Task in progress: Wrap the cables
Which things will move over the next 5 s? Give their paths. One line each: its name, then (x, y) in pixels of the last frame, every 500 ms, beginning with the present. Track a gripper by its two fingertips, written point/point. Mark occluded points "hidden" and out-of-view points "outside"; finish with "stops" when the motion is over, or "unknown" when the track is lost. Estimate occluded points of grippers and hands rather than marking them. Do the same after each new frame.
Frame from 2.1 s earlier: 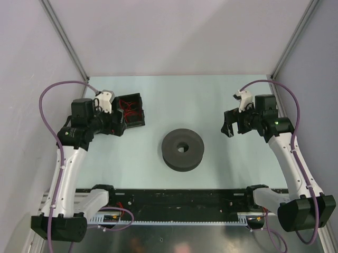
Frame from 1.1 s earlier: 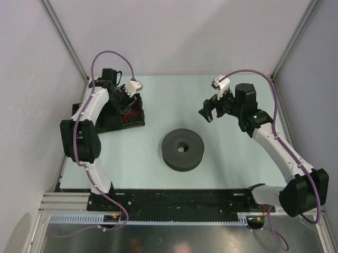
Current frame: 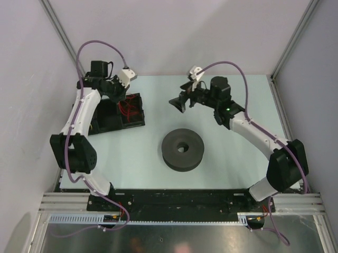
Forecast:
thin red cable: (128, 108) (128, 106) (126, 106) (126, 107) (126, 108) (127, 108) (127, 110) (128, 110) (128, 110) (130, 106) (130, 99)
robot's left gripper: (125, 98)/(125, 98) (128, 94)/(128, 94) (120, 95)/(120, 95) (120, 97)/(120, 97) (123, 97)/(123, 97) (125, 96)/(125, 96) (120, 87)/(120, 87) (119, 84)/(119, 84) (120, 83)/(120, 83) (99, 80)/(112, 85) (107, 105)/(117, 115)
robot's right gripper: (169, 101)/(180, 88) (136, 104)/(144, 90) (128, 101)/(135, 89) (120, 106)/(125, 95) (121, 96)/(121, 96) (125, 102)/(126, 100) (134, 108)/(139, 99) (125, 99)/(131, 86) (113, 103)/(116, 94) (115, 89)/(115, 89) (118, 71)/(118, 71)

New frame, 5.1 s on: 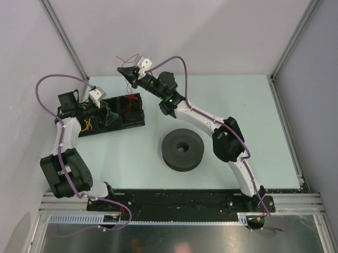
thin red cable: (130, 98) (131, 99) (131, 98) (131, 92) (148, 79) (166, 68) (178, 72) (189, 77) (190, 76) (207, 71) (249, 70)
robot's left gripper: (109, 105)/(118, 115) (129, 101)/(134, 109) (130, 100)/(133, 104) (127, 98)/(131, 101) (125, 96)/(129, 98) (124, 95)/(129, 97) (123, 93)/(130, 96) (130, 96)/(135, 104) (139, 105)/(142, 113) (137, 110)/(137, 110) (134, 110)/(134, 110)
robot's right gripper: (118, 69)/(118, 69) (118, 66)/(118, 66) (119, 58)/(119, 58) (128, 30)/(128, 30) outside outside outside outside outside outside outside

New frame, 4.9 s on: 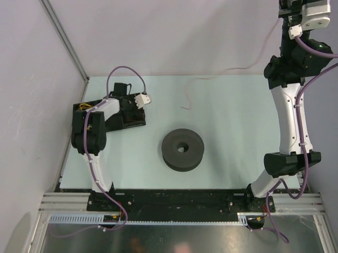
thin red cable: (240, 68) (270, 76) (239, 116) (239, 136) (233, 129) (229, 127) (228, 126) (227, 126) (227, 128) (221, 131) (199, 126)
robot's left gripper: (135, 111)/(135, 111) (128, 95)/(136, 108) (117, 72)/(130, 87) (136, 82)/(147, 94) (163, 117)/(168, 121) (168, 120)/(169, 114) (166, 128)/(167, 119) (169, 128)/(170, 118) (171, 117)/(171, 112) (169, 106)/(169, 106) (141, 92)/(141, 92)
robot's right gripper: outside (271, 3)/(271, 3) (227, 72)/(227, 72) (202, 118)/(202, 118) (192, 122)/(192, 122) (187, 117)/(187, 117) (187, 113)/(187, 113) (184, 116)/(184, 116) (183, 119)/(183, 119) (183, 127)/(183, 127) (205, 134)/(208, 120)

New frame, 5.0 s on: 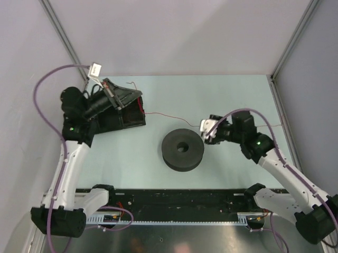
thin red cable: (200, 126) (192, 128) (187, 132) (186, 132) (187, 132) (187, 132) (187, 132) (187, 131) (187, 127) (187, 112) (191, 104)
robot's left gripper: (141, 92)/(141, 92) (136, 102)/(136, 102) (137, 105)/(137, 105) (137, 105)/(137, 105) (137, 105)/(137, 105) (137, 105)/(137, 105) (136, 105)/(136, 105) (133, 103)/(133, 103) (125, 100)/(125, 100) (100, 101)/(100, 101) (89, 117)/(89, 117)
robot's right gripper: (204, 134)/(207, 121) (248, 122)/(257, 119) (251, 127)/(259, 129) (250, 120)/(257, 122) (248, 115)/(255, 117) (251, 111)/(257, 114) (251, 111)/(256, 114) (254, 111)/(254, 111) (275, 98)/(275, 98) (301, 83)/(301, 83) (306, 84)/(306, 84)

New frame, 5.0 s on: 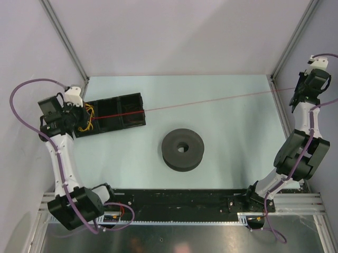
thin red cable: (191, 104) (189, 106) (209, 130) (217, 131) (217, 131) (217, 131) (217, 131) (227, 121) (227, 126) (226, 131) (226, 131)
robot's left gripper: (89, 115)/(89, 115) (88, 121)/(88, 121) (144, 95)/(144, 95) (197, 94)/(197, 94) (196, 96)/(196, 96) (196, 97)/(196, 97) (190, 96)/(195, 100) (158, 114)/(166, 124) (161, 135)/(169, 140) (169, 144)/(173, 146) (174, 142)/(174, 142)
robot's right gripper: (307, 84)/(307, 84) (303, 85)/(303, 85) (291, 91)/(293, 91) (247, 93)/(261, 85) (197, 116)/(202, 104) (190, 104)/(193, 100) (195, 101)/(195, 101) (232, 100)/(232, 100) (228, 123)/(228, 123) (224, 127)/(224, 127) (224, 127)/(224, 127)

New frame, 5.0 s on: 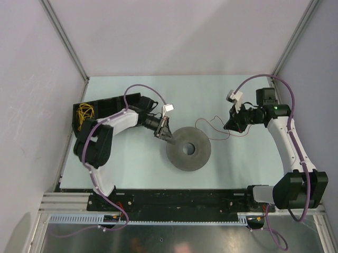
thin red cable: (226, 131) (229, 132) (227, 131) (227, 131) (226, 130) (226, 130) (226, 131) (226, 131) (226, 131) (226, 131) (226, 124)
dark grey spool: (189, 149) (177, 144) (179, 150) (180, 151) (181, 151) (181, 151) (181, 151) (181, 151) (182, 151) (183, 152) (179, 150)
robot's left gripper: (175, 143)/(175, 143) (167, 146)/(167, 146) (171, 155)/(171, 155) (174, 147)/(174, 156) (169, 129)/(169, 142) (174, 129)/(175, 144) (179, 133)/(179, 145) (182, 135)/(183, 144) (184, 138)/(184, 143) (185, 141)/(185, 141) (180, 138)/(180, 138)
robot's right gripper: (224, 127)/(224, 127) (210, 131)/(210, 131) (200, 140)/(200, 140) (197, 142)/(197, 142) (195, 143)/(195, 143) (194, 147)/(194, 147) (192, 145)/(192, 145) (192, 145)/(192, 145) (192, 145)/(192, 145) (192, 145)/(192, 145) (200, 144)/(205, 127)

